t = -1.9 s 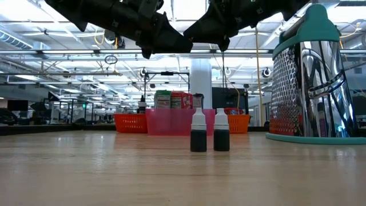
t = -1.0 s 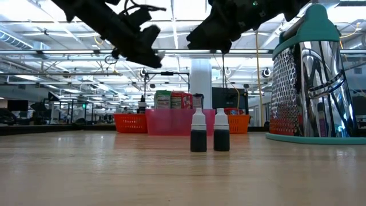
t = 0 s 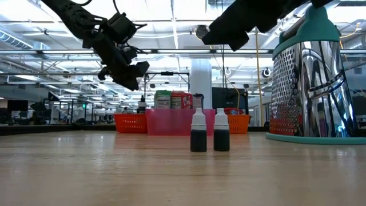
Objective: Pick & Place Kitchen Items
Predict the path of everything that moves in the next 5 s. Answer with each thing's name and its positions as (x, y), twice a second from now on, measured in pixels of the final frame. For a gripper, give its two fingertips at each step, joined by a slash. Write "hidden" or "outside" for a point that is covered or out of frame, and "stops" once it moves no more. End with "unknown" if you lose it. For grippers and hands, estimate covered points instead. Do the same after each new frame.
small dark dropper bottle with white cap: (136, 86) (136, 98) (136, 110) hidden hidden hidden hidden hidden hidden hidden hidden
small dark dropper bottle with white cap: (198, 131) (198, 131) (198, 131) (198, 131) (198, 131) (188, 133) (138, 141) (128, 143) stops
small dark dropper bottle with white cap: (221, 130) (221, 130) (221, 130) (221, 130) (221, 130) (216, 132) (192, 140) stops
robot's left gripper: (137, 89)/(139, 89) (137, 100)/(139, 100) (135, 101)/(141, 101) stops
robot's right gripper: (205, 27)/(200, 39) (210, 32)/(204, 44) (221, 49)/(215, 60) (225, 111)/(218, 115) (221, 126)/(214, 129) (218, 125)/(216, 126) (212, 118)/(211, 119) (199, 99)/(193, 105) (191, 91)/(186, 96) (181, 124)/(175, 123) (184, 127)/(177, 126)

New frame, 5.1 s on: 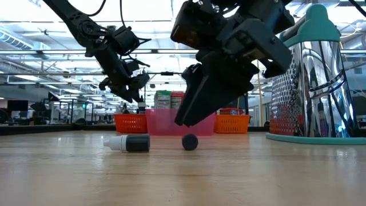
small dark dropper bottle with white cap: (190, 142) (204, 142) (217, 142) (225, 142) (226, 142) (249, 141) (272, 140) (260, 137) (252, 135) stops
robot's right gripper: (182, 126)/(176, 125) (195, 150)/(184, 145) (203, 155)/(192, 149) (224, 177)/(213, 169) (242, 193)/(236, 188) (236, 179)/(235, 179) (218, 133)/(216, 133) (223, 109)/(221, 108) (224, 81)/(223, 83) (218, 87)/(218, 87) (214, 84)/(214, 84)

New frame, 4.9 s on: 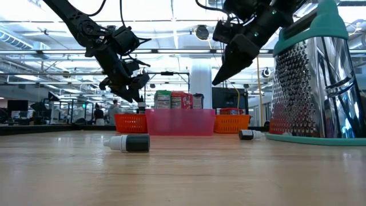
small dark dropper bottle with white cap: (251, 134) (251, 134) (251, 134) (251, 134) (251, 134) (251, 134) (253, 136) (245, 129) (212, 96) (187, 63) (181, 42)
robot's left gripper: (133, 102)/(140, 103) (133, 102)/(140, 103) (133, 103)/(140, 103) (134, 102)/(141, 103) (134, 102)/(141, 102) (134, 102)/(141, 103) (134, 102)/(141, 103) (134, 102)/(141, 103) (140, 92)/(146, 91) (153, 53)/(155, 46) (166, 43)/(167, 34)
robot's right gripper: (213, 83)/(213, 83) (221, 86)/(221, 86) (222, 78)/(221, 80) (233, 81)/(230, 83) (244, 116)/(239, 116) (250, 124)/(245, 124) (254, 142)/(250, 141) (243, 134)/(241, 134) (207, 98)/(206, 98) (185, 66)/(185, 66) (180, 47)/(180, 47)

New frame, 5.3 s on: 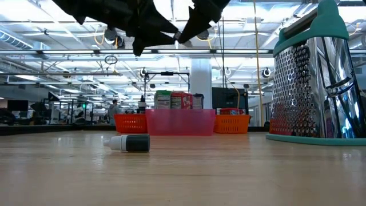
small dark dropper bottle with white cap: (184, 39) (180, 42) (180, 46) (182, 48) (182, 49) (182, 49) (182, 48) (178, 46) (162, 51) (136, 65) (134, 84)
robot's left gripper: (175, 40)/(177, 30) (181, 43)/(184, 33) (179, 46)/(182, 37) (178, 43)/(179, 37) (176, 47)/(176, 42) (177, 44)/(177, 41) (177, 44)/(177, 43) (176, 45)/(176, 45) (163, 49)/(164, 48) (136, 62)/(137, 62) (134, 80)/(134, 80)
robot's right gripper: (180, 45)/(180, 44) (176, 48)/(177, 47) (180, 53)/(180, 52) (182, 56)/(182, 55) (178, 54)/(179, 53) (178, 53)/(179, 53) (178, 54)/(178, 53) (183, 58)/(184, 55) (193, 64)/(194, 61) stops

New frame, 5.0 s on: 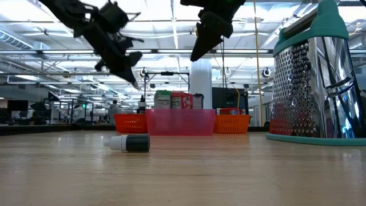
small dark dropper bottle with white cap: (128, 143) (128, 143) (128, 143) (128, 143) (128, 143) (128, 143) (128, 143) (128, 143) (128, 143) (129, 137) (125, 114)
small dark dropper bottle with white cap: (134, 84) (136, 102) hidden hidden hidden hidden hidden hidden hidden hidden hidden
robot's left gripper: (134, 80)/(134, 80) (136, 100)/(137, 100) (134, 104)/(140, 104) (131, 97)/(138, 97) (129, 66)/(132, 61) (123, 48)/(118, 37) (128, 66)/(118, 54) (131, 121)/(124, 115) (124, 162)/(119, 165) (117, 157)/(115, 158) (109, 102)/(110, 102)

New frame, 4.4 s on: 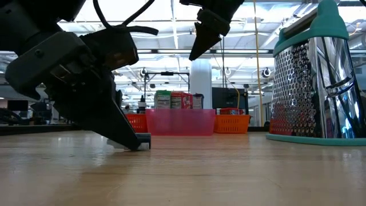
small dark dropper bottle with white cap: (130, 141) (126, 118) (122, 95) (121, 84) (125, 92) (128, 99) (130, 105) (130, 105) hidden hidden hidden
robot's left gripper: (120, 162)/(118, 163) (108, 112)/(108, 112) (122, 81)/(123, 81) (124, 87)/(125, 87) (128, 88)/(130, 88) (130, 103)/(132, 103) (133, 106)/(136, 106) (134, 106)/(137, 105) (133, 106)/(141, 105) (122, 94)/(129, 92) (93, 64)/(91, 55)

